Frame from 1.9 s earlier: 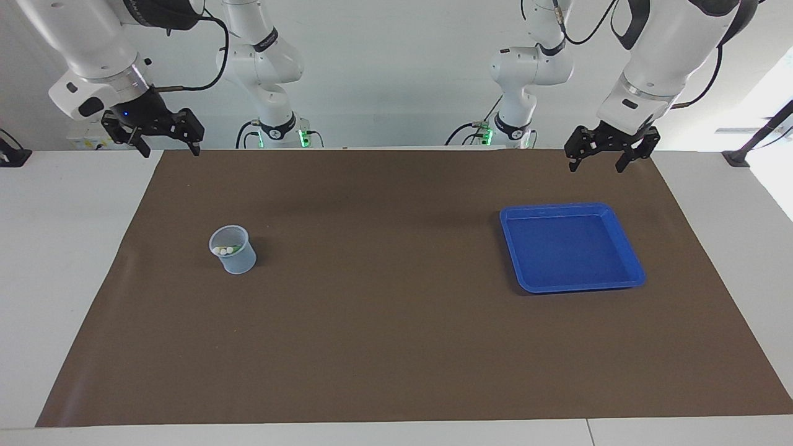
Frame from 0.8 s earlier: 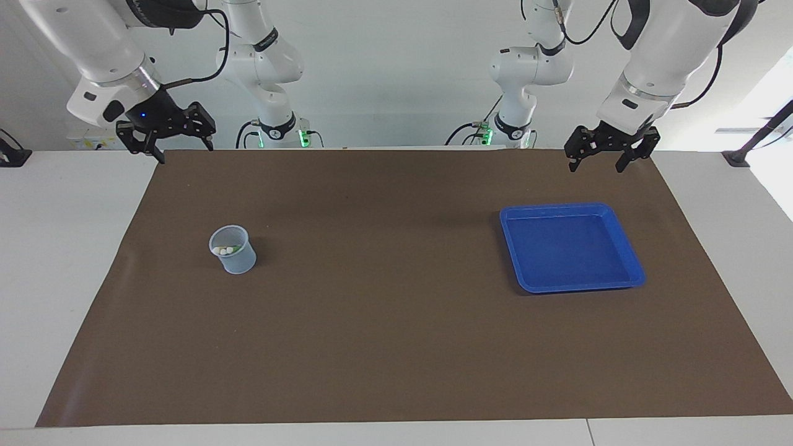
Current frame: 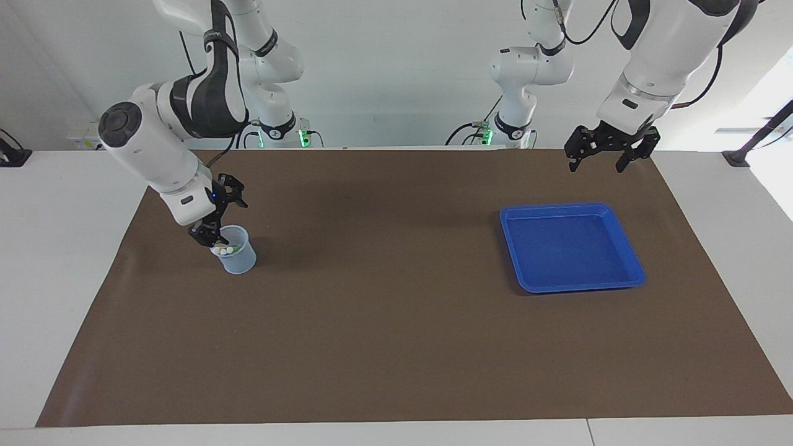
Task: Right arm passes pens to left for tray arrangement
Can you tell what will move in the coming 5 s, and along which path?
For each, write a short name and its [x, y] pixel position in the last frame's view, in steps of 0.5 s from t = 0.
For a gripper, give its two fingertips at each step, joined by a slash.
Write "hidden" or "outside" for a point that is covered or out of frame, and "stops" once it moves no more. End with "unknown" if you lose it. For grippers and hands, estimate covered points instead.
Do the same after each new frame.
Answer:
green pen: [230, 254] [230, 254] [230, 254] [232, 253] [234, 252] [234, 247] [228, 221] [271, 190] [338, 182] [395, 183] [415, 179]
robot's left gripper: [575, 168]/[618, 168] [575, 168]/[618, 168] [575, 168]/[618, 168] [575, 168]/[618, 168] [575, 168]/[618, 168] [576, 164]/[619, 164] [584, 162]/[626, 159] [556, 165]/[584, 153] [523, 174]/[531, 152] [469, 187]/[462, 154] [452, 206]/[442, 170]
robot's right gripper: [226, 242]/[243, 209] [228, 257]/[236, 223] [234, 259]/[239, 228] [232, 254]/[236, 230] [234, 252]/[237, 233] [235, 245]/[236, 238] [224, 223]/[227, 216] [248, 187]/[255, 181] [326, 175]/[334, 171] [384, 175]/[393, 173] [401, 171]/[409, 169]

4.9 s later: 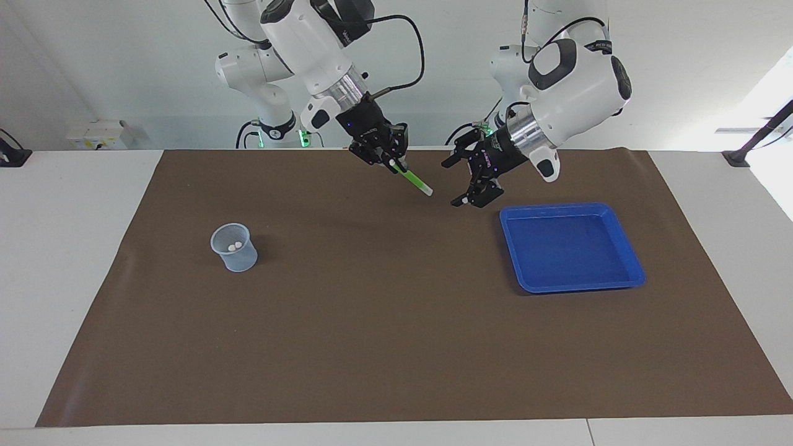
green pen: [414, 180] [424, 172] [431, 168] [431, 168] [431, 168] [430, 167] [431, 167] [437, 168] [455, 177] [503, 195] [546, 221]
robot's left gripper: [455, 204]/[445, 168] [435, 202]/[430, 168] [427, 190]/[428, 158] [427, 181]/[430, 152] [430, 182]/[431, 157] [429, 179]/[430, 163] [430, 176]/[430, 170] [435, 178]/[435, 172] [449, 185]/[449, 179] [499, 204]/[501, 200] [551, 226]/[557, 225]
robot's right gripper: [399, 172]/[406, 170] [416, 165]/[424, 163] [420, 162]/[428, 160] [420, 162]/[427, 160] [419, 162]/[427, 160] [419, 162]/[427, 160] [420, 161]/[428, 159] [415, 163]/[431, 158] [351, 149]/[387, 143] [283, 167]/[319, 150] [242, 181]/[271, 155]

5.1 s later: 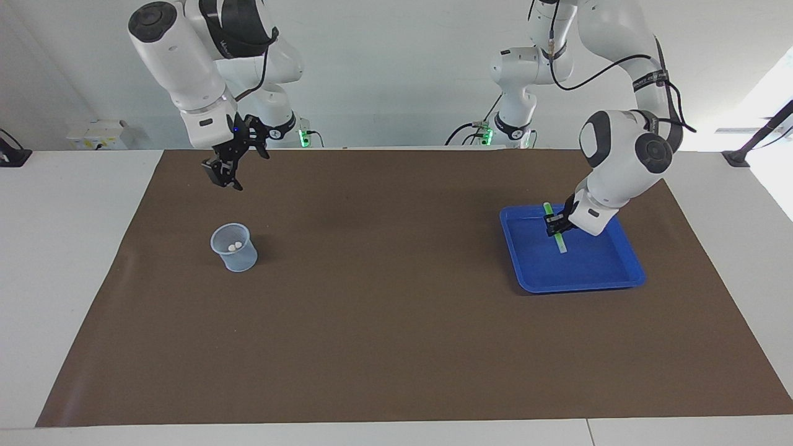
green pen: [555, 228] [549, 239] [546, 243] stops
robot's left gripper: [551, 234]/[557, 233] [545, 247]/[551, 247] [542, 250]/[548, 249] [534, 249]/[557, 247] [531, 249]/[562, 246] [541, 225]/[572, 219] [519, 187]/[547, 174] [507, 181]/[532, 166] [504, 179]/[528, 164] [500, 178]/[522, 161] [501, 178]/[522, 161]
robot's right gripper: [240, 188]/[265, 159] [229, 233]/[235, 199] [252, 256]/[245, 226] [246, 258]/[236, 234] [244, 256]/[234, 233] stops

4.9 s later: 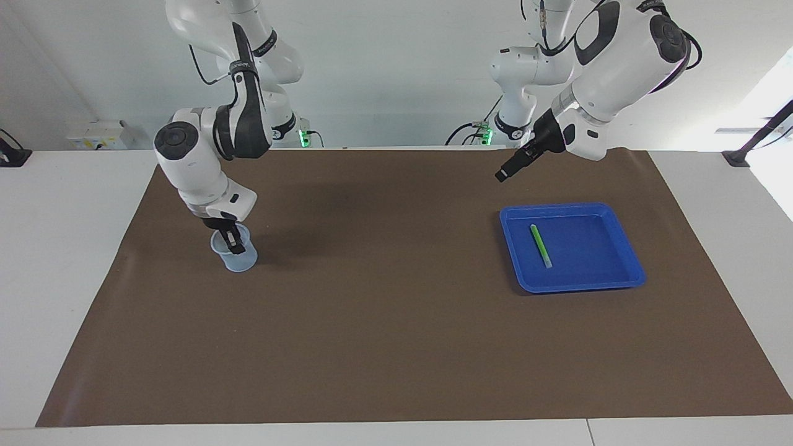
purple pen: hidden [234, 247] [227, 232] [222, 201] [270, 178] [336, 179] [385, 185] [408, 187] stops
robot's left gripper: [501, 178]/[522, 161] [501, 178]/[521, 161] [502, 180]/[521, 162] [501, 182]/[517, 162] [495, 182]/[498, 156] [485, 185]/[473, 150] [426, 181]/[415, 148] [413, 189]/[406, 160] [417, 198]/[409, 169] [414, 203]/[405, 175] [408, 201]/[402, 181]
robot's right gripper: [241, 252]/[236, 238] [238, 245]/[236, 238] [228, 232]/[226, 226] [214, 199]/[216, 192] [254, 169]/[258, 163] [324, 179]/[330, 174] [371, 187]/[377, 184] [390, 179]/[396, 175] stops

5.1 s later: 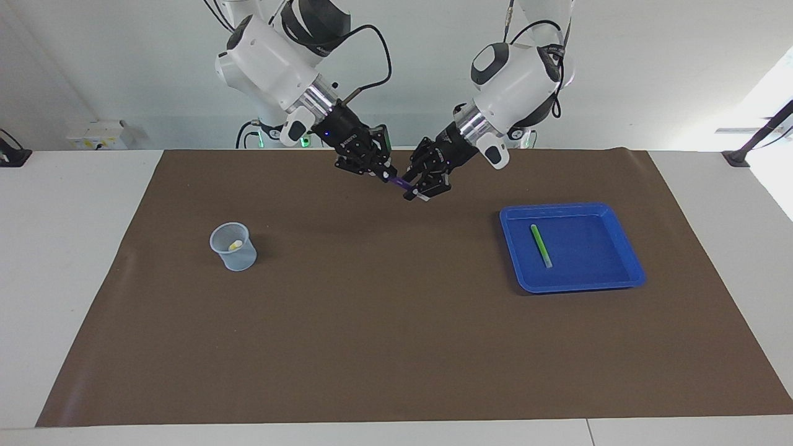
purple pen: [408, 187] [408, 187] [410, 188] [425, 196] [488, 214] [535, 222] [566, 229] [572, 235] [570, 238] [572, 242] [569, 247]
robot's left gripper: [407, 199]/[403, 184] [406, 196]/[404, 190] [409, 197]/[407, 192] [421, 203]/[419, 198] [490, 224]/[489, 219] [539, 229]/[542, 226] [567, 233]/[572, 232] [568, 240]/[574, 240] [568, 242]/[574, 242] [569, 247]/[575, 247] [565, 250]/[577, 249]
robot's right gripper: [390, 179]/[396, 176] [390, 179]/[396, 175] [386, 180]/[398, 173] [349, 172]/[381, 156] [279, 175]/[316, 164] [230, 184]/[268, 176] [209, 226]/[248, 218] [223, 243]/[259, 226] [228, 248]/[251, 229] [231, 248]/[249, 232] [232, 249]/[247, 236]

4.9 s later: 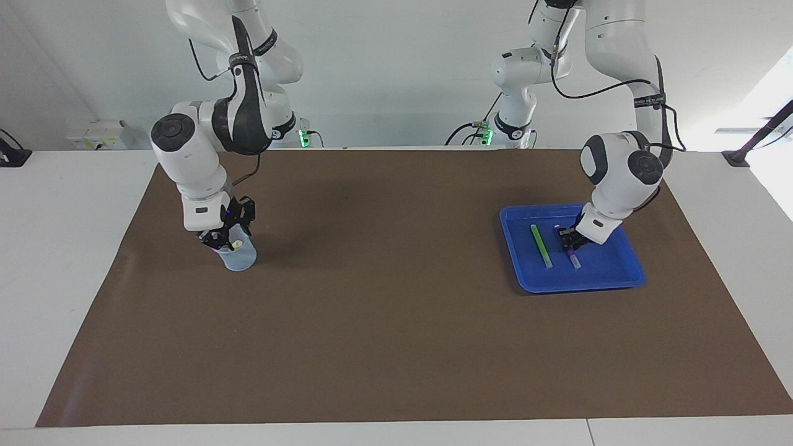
yellow pen: [234, 249] [234, 249] [234, 248] [231, 241] [214, 211] [284, 176] [358, 165] [399, 162] [419, 159] stops
robot's left gripper: [566, 250]/[575, 249] [558, 249]/[588, 246] [558, 249]/[588, 246] [561, 249]/[591, 246] [566, 232]/[599, 227] [540, 203]/[565, 189] [485, 180]/[496, 156] [459, 182]/[451, 148] [433, 178]/[419, 143] [427, 174]/[414, 142] [420, 168]/[413, 152]
robot's right gripper: [232, 249]/[247, 235] [235, 250]/[247, 239] [236, 249]/[246, 241] [237, 245]/[242, 241] [213, 211]/[220, 206] [277, 178]/[284, 175] [347, 167]/[354, 165] [385, 163]/[391, 163] [405, 157]/[411, 156] stops

